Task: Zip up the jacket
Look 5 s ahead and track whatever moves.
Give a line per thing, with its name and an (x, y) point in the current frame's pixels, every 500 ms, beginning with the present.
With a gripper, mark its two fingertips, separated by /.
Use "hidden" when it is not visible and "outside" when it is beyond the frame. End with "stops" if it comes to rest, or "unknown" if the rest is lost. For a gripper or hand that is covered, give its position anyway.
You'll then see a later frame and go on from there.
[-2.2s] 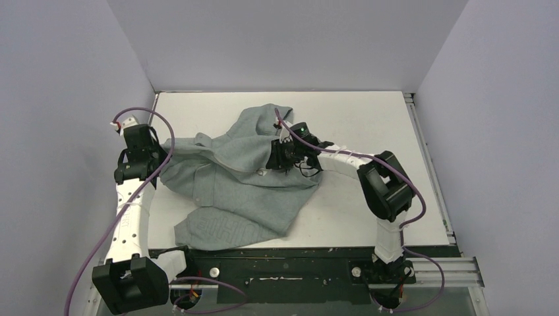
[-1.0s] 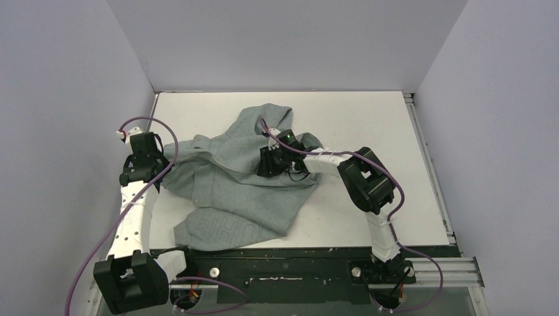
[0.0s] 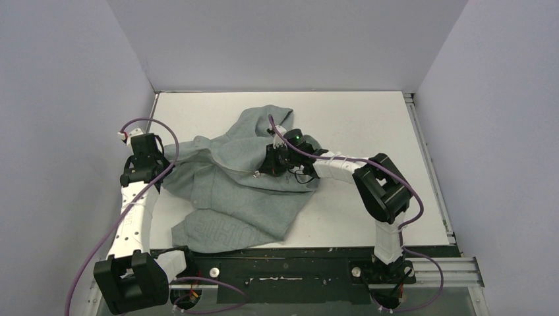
gray jacket: (240, 182) (248, 186) stops
robot's left gripper: (164, 168)/(164, 168) (163, 170)/(163, 170) (166, 180)/(167, 180) (167, 180)/(168, 180) (171, 185)/(171, 185) (167, 182)/(175, 171) (213, 162)/(232, 152) (244, 190)/(260, 177) (242, 188)/(257, 173) (248, 180)/(249, 179) (250, 180)/(250, 180)
robot's right gripper: (259, 171)/(259, 171) (276, 181)/(276, 181) (277, 176)/(278, 176) (273, 177)/(275, 176) (289, 194)/(289, 194) (289, 193)/(290, 193) (288, 190)/(289, 190) (287, 188)/(289, 188) (287, 188)/(289, 188) (285, 178)/(287, 177) (289, 183)/(289, 183)

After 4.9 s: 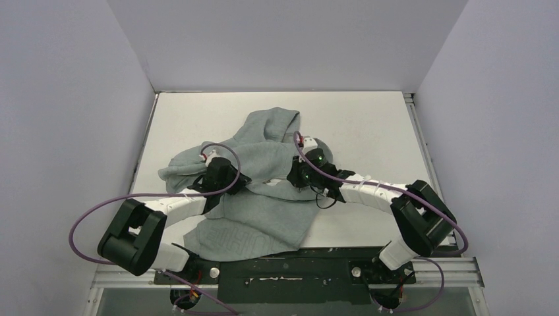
gray jacket: (248, 188) (248, 188) (250, 188) (254, 187) (257, 182) (262, 167) (273, 132) (278, 145) stops
robot's left gripper: (250, 180)/(250, 179) (248, 188)/(248, 187) (251, 186)/(251, 185) (255, 177)/(255, 177) (267, 147)/(267, 147) (283, 101)/(283, 101) (298, 69)/(298, 69) (289, 101)/(289, 100) (290, 101)/(290, 101) (289, 104)/(289, 104) (290, 107)/(290, 107)
robot's right gripper: (287, 178)/(287, 178) (295, 196)/(295, 196) (277, 175)/(281, 173) (281, 183)/(283, 183) (285, 178)/(287, 177) (284, 159)/(289, 157) (272, 130)/(276, 128) (307, 141)/(310, 139) (298, 156)/(299, 156) (307, 134)/(309, 134) (306, 125)/(310, 125)

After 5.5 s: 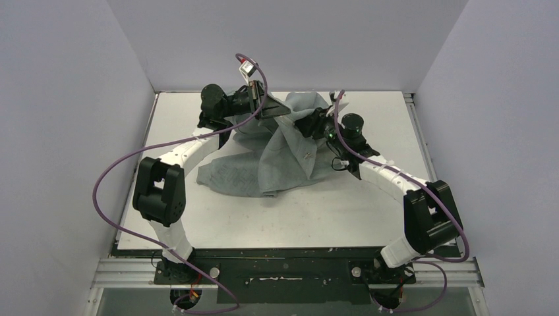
robot's right gripper: (295, 122)/(301, 120) (292, 139)/(297, 136) (313, 135)/(320, 131) (304, 141)/(309, 137) (303, 143)/(304, 140) (299, 146)/(299, 143) (300, 143)/(299, 143) (301, 142)/(301, 142) (302, 141)/(302, 141) (298, 140)/(299, 140) (296, 142)/(297, 141)

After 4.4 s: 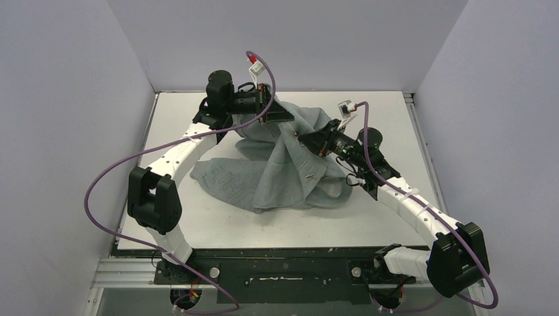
robot's right gripper: (300, 139)/(300, 139) (295, 142)/(298, 141) (296, 143)/(300, 141) (300, 146)/(305, 144) (295, 152)/(300, 152) (292, 148)/(296, 149) (294, 143)/(297, 144) (292, 143)/(295, 144) (292, 140)/(294, 141) stops

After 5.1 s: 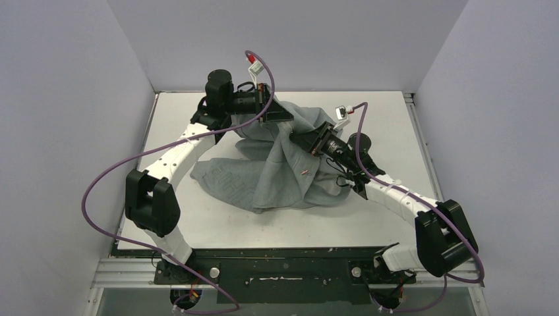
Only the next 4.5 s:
gray jacket: (275, 156) (275, 156) (275, 156) (273, 155) (267, 151) (260, 147) stops
robot's left gripper: (294, 116)/(294, 116) (294, 115)/(294, 115) (292, 114)/(292, 114) (287, 112)/(287, 112) (272, 100)/(272, 100) (262, 91)/(262, 91) (203, 115)/(216, 105) (165, 149)/(183, 133) (160, 150)/(187, 140) unknown
robot's right gripper: (292, 138)/(293, 138) (297, 139)/(297, 139) (301, 143)/(301, 143) (307, 154)/(307, 154) (314, 163)/(314, 163) (320, 171)/(320, 171) (320, 153)/(330, 153) (336, 144)/(358, 148) (382, 138)/(410, 151) unknown

